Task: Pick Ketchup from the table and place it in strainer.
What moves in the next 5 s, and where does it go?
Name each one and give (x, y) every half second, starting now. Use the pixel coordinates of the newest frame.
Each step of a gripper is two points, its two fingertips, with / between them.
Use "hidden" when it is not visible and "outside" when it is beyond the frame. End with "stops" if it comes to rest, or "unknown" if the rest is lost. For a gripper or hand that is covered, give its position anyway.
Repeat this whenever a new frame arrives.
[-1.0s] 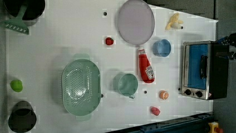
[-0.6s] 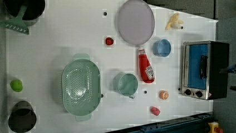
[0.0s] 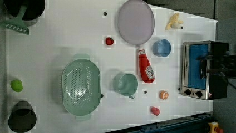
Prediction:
red ketchup bottle: (146, 67) (146, 67) (146, 67) (146, 67) (148, 68) (150, 69) (151, 70) (166, 66) (174, 63) (139, 74) (105, 84)
robot gripper: (197, 58)/(207, 71) (170, 68)/(183, 68) (160, 71)/(174, 71) (149, 73)/(162, 74) (146, 75)/(159, 75) (146, 77)/(158, 77) (145, 78)/(156, 78) (158, 76)/(171, 76) (164, 74)/(178, 75) (129, 85)/(143, 85) (94, 95)/(108, 95)

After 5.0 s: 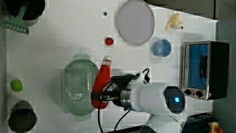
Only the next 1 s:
red ketchup bottle: (102, 85) (92, 86) (79, 83)
robot gripper: (91, 96)/(105, 96) (81, 94)/(95, 95) (81, 89)/(97, 90)

